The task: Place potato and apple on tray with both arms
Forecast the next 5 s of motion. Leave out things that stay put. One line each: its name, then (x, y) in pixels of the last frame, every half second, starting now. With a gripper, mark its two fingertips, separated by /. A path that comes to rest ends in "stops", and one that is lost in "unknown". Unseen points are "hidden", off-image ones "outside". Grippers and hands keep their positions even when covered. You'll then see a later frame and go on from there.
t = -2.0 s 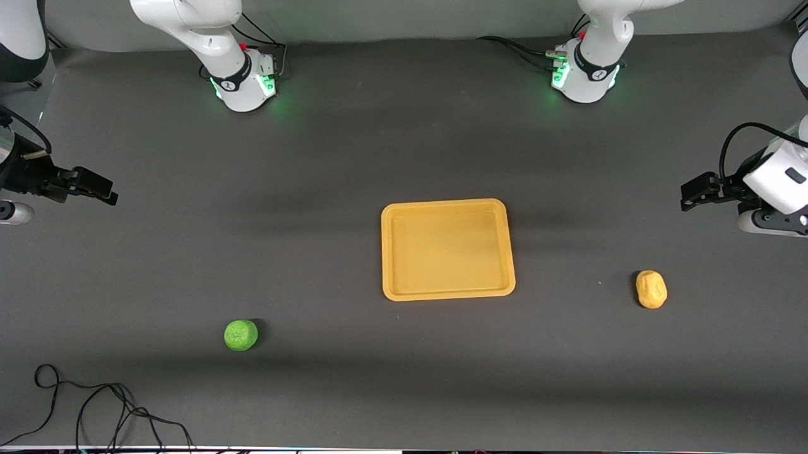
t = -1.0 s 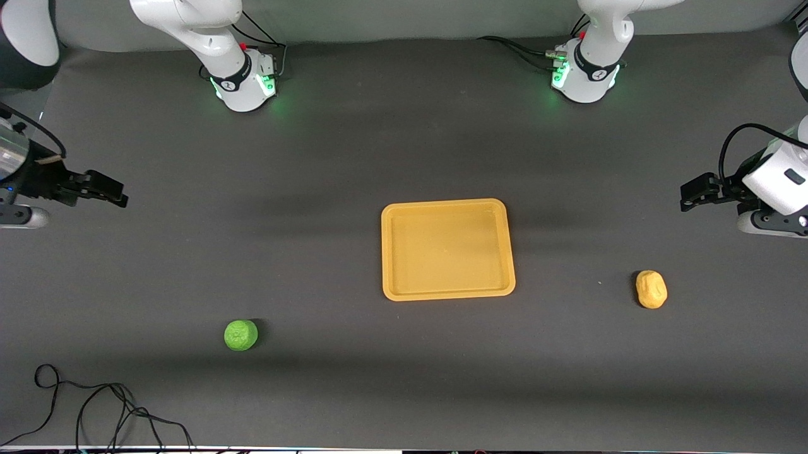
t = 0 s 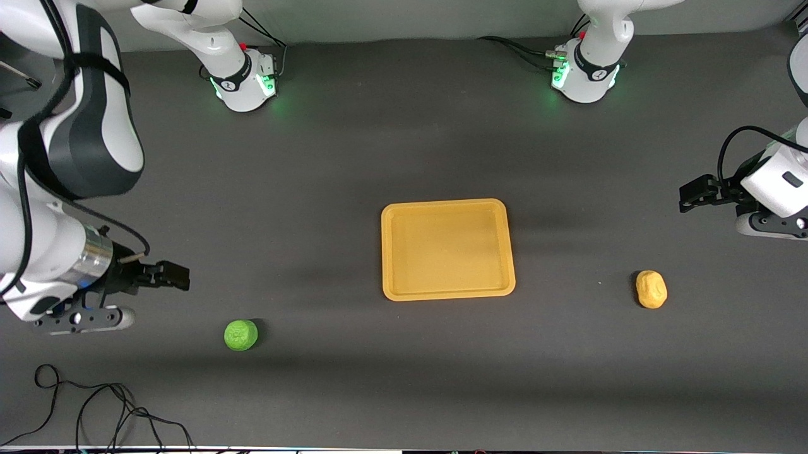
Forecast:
green apple: (241, 334) (241, 334) (241, 334) (241, 334) (241, 334) (240, 335) (233, 333) (205, 310) (196, 269) (249, 247) (301, 225)
yellow potato: (651, 289) (651, 289) (651, 289) (651, 289) (651, 289) (644, 291) (581, 279) (511, 258) (492, 247) stops
robot's left gripper: (684, 207)/(736, 212) (686, 208)/(739, 212) (686, 210)/(738, 213) (671, 251)/(713, 254) (636, 280)/(670, 283) (638, 286)/(659, 289) (568, 281)/(589, 280) (486, 251)/(507, 249) (483, 246)/(502, 245) (482, 250)/(515, 247) (590, 254)/(632, 251)
robot's right gripper: (139, 289)/(186, 285) (140, 296)/(187, 293) (166, 314)/(209, 310) (197, 332)/(235, 330) (217, 345)/(253, 342) (223, 340)/(256, 337) (228, 341)/(250, 339) (187, 317)/(214, 315) (156, 268)/(186, 266) (161, 234)/(189, 232) (246, 222)/(274, 221)

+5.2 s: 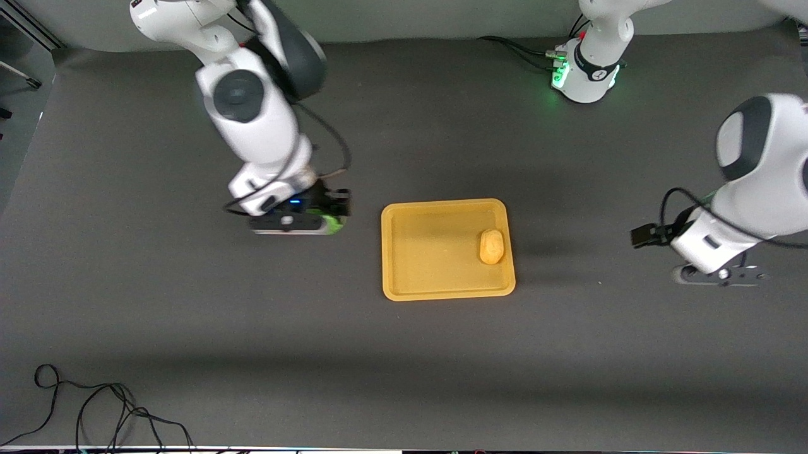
green apple: (323, 216) hidden hidden hidden (442, 242) stops
robot's left gripper: (634, 244)/(680, 245) (696, 219)/(748, 225) (698, 212)/(750, 218) (702, 198)/(755, 204) (701, 196)/(754, 203) (709, 198)/(765, 206) (711, 199)/(767, 206) (716, 199)/(773, 205) (724, 199)/(783, 205) stops
robot's right gripper: (307, 220)/(335, 221) (411, 214)/(438, 217) (432, 227)/(456, 230) (431, 243)/(453, 246) (427, 239)/(463, 243) (358, 209)/(403, 217) (212, 204)/(259, 212) (105, 195)/(152, 199) (60, 201)/(109, 201) (61, 201)/(110, 200) (69, 201)/(116, 200)

